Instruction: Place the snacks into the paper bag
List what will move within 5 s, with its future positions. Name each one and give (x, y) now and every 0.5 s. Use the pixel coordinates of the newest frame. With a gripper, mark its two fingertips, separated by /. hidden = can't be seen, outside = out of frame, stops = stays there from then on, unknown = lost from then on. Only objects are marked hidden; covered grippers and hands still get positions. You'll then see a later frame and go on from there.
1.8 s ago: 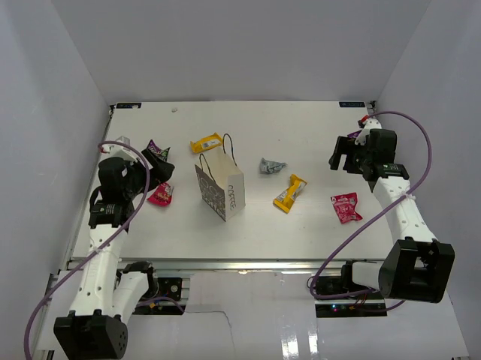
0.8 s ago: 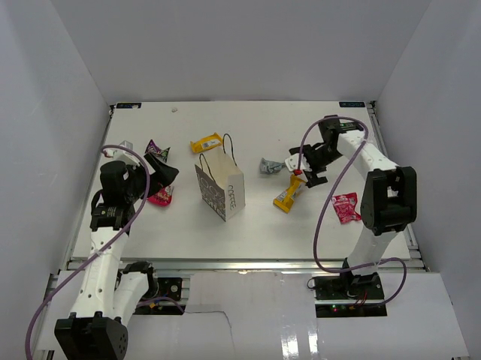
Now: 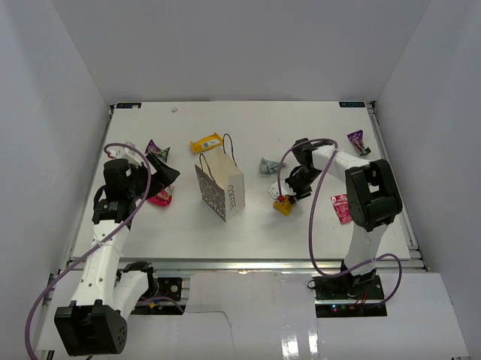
yellow snack bar: (289, 196) (287, 179) (238, 146) (224, 143) (211, 141) (219, 182) stops
red snack packet: (161, 193) (161, 193) (161, 193) (161, 193) (161, 193) (161, 193) (161, 193) (160, 193) (164, 179) (182, 150) (213, 138)
robot's left gripper: (160, 183)/(178, 172) (163, 192)/(180, 180) (165, 190)/(181, 178) (165, 190)/(180, 178) (165, 190)/(180, 179) (165, 190)/(181, 179) (158, 196)/(175, 186) (160, 191)/(175, 187) (165, 185)/(165, 185) (179, 137)/(179, 137) (218, 131)/(218, 131)
robot's right gripper: (294, 202)/(288, 196) (286, 185)/(286, 181) (234, 152)/(236, 148) (207, 134)/(211, 131) (206, 138)/(212, 133) (203, 145)/(212, 137) (253, 161)/(258, 133) (287, 184)/(295, 161) (289, 182)/(298, 160) (291, 183)/(301, 160) (293, 187)/(302, 164)

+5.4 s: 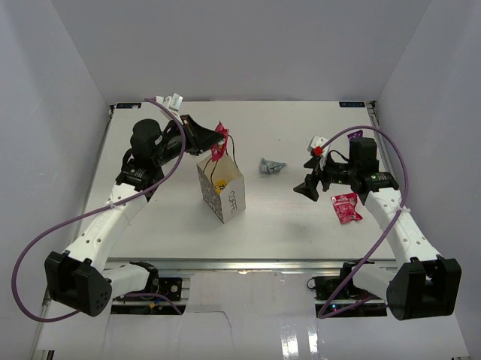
red snack packet: (219, 142) (216, 134) (217, 147) (220, 167) (223, 187) stops
silver snack packet: (271, 166) (271, 166) (271, 166) (271, 166) (271, 166) (271, 166) (271, 166) (271, 166) (271, 163) (261, 154) (226, 157)
robot's left gripper: (222, 134)/(222, 134) (218, 126)/(218, 126) (220, 133)/(220, 133) (217, 150)/(223, 149) (202, 136)/(217, 136) (165, 174)/(184, 167) (166, 193)/(183, 182) (166, 193)/(184, 182) (166, 193)/(183, 181) stops
robot's right gripper: (294, 188)/(304, 166) (294, 189)/(304, 167) (294, 191)/(304, 169) (294, 191)/(304, 169) (287, 186)/(294, 170) (282, 174)/(278, 153) (275, 177)/(270, 158) (274, 172)/(273, 164) (274, 174)/(274, 172) (266, 163)/(266, 160) (222, 164)/(223, 162)

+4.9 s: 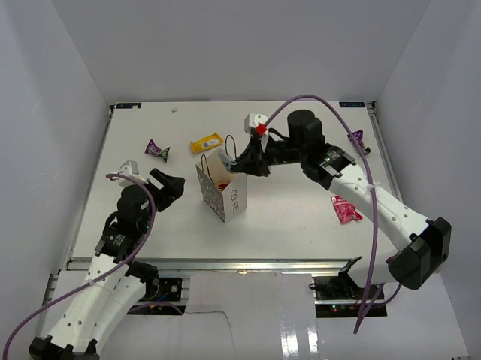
silver snack packet: (229, 160) (222, 161) (222, 180) stops
purple candy packet: (157, 151) (157, 151) hidden (157, 151) (156, 151) (151, 152) (148, 151) (151, 149) (168, 138) (199, 136) (210, 137)
robot's left gripper: (166, 190)/(182, 178) (166, 190)/(182, 178) (166, 175)/(183, 162) (156, 154)/(166, 140) (158, 159)/(165, 147) (153, 159)/(161, 144) (143, 161)/(150, 146) (148, 152)/(149, 150) (165, 134)/(165, 133) (202, 136)/(203, 135) (210, 134)/(211, 134)
robot's right gripper: (230, 167)/(231, 165) (218, 155)/(222, 149) (229, 168)/(233, 147) (283, 185)/(290, 165) (291, 187)/(299, 168) (292, 186)/(301, 168) (292, 187)/(300, 169) (293, 186)/(301, 168) (294, 186)/(302, 168) (295, 187)/(303, 169) (295, 189)/(304, 171)

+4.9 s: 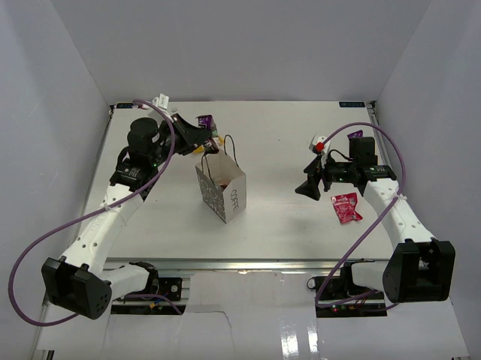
purple candy packet: (208, 133) (216, 149) (223, 181) (223, 182) (223, 182) (223, 182) (223, 182) (223, 182) (223, 182) (223, 182) hidden
red snack packet: (346, 208) (346, 208) (346, 208) (346, 208) (346, 208) (346, 205) (334, 193) (289, 173) (241, 156) (215, 153) (221, 177)
robot's left gripper: (210, 133)/(211, 132) (216, 146)/(218, 145) (213, 141)/(223, 140) (167, 145)/(189, 141) (158, 185)/(177, 175) (163, 185)/(182, 175) (163, 187)/(181, 176) (166, 189)/(183, 178) (165, 192)/(181, 181) (165, 193)/(182, 181) (168, 192)/(185, 180)
robot's right gripper: (295, 189)/(304, 171) (295, 192)/(303, 173) (297, 194)/(305, 174) (335, 207)/(335, 184) (342, 211)/(361, 199) (338, 210)/(354, 207) (334, 203)/(337, 201) (258, 158)/(258, 152) (215, 154)/(215, 149) (216, 161)/(216, 154) (220, 170)/(220, 151)

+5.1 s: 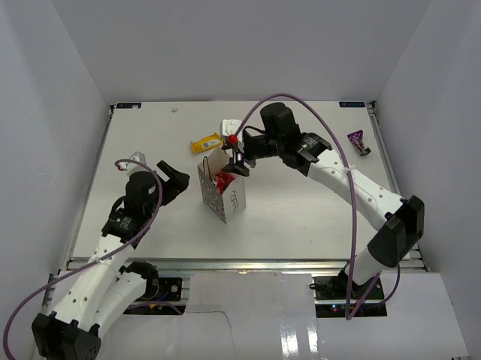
yellow snack bar: (206, 143) (206, 143) (206, 144) (206, 145) (193, 137) (182, 116) (211, 131) (218, 139) (223, 152) (226, 186) (225, 187)
robot's left gripper: (170, 187)/(187, 175) (176, 141)/(194, 135) (197, 124)/(210, 129) (207, 142)/(213, 144) (191, 135)/(193, 135) (185, 110)/(187, 109) (213, 122)/(214, 122) (222, 133)/(223, 133) (220, 139)/(227, 136) (210, 127)/(222, 126) (168, 152)/(187, 150)
robot's right gripper: (221, 169)/(221, 148) (279, 157)/(287, 128) (306, 190)/(314, 168) (306, 188)/(314, 166) (304, 188)/(311, 166) (301, 186)/(309, 164) (299, 188)/(308, 167) (300, 187)/(308, 167) (301, 187)/(309, 166) (318, 161)/(337, 153) (341, 131)/(363, 126)

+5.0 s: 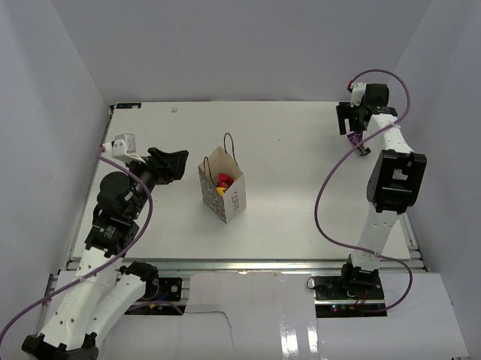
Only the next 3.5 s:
purple candy packet: (358, 142) (358, 142) (356, 145) (301, 150) (235, 146) (216, 146) (219, 176) (218, 176)
robot's left gripper: (168, 152)/(187, 150) (167, 169)/(186, 163) (166, 168)/(184, 162) (168, 172)/(185, 165) (167, 174)/(184, 168) (165, 176)/(182, 170) (166, 175)/(183, 169) (160, 165)/(182, 161)
robot's right gripper: (341, 131)/(363, 126) (350, 149)/(368, 137) (353, 150)/(355, 148) (306, 157)/(306, 154) (231, 153)/(231, 149) (208, 149)/(211, 145) (210, 156)/(223, 135) (307, 133)/(332, 126)

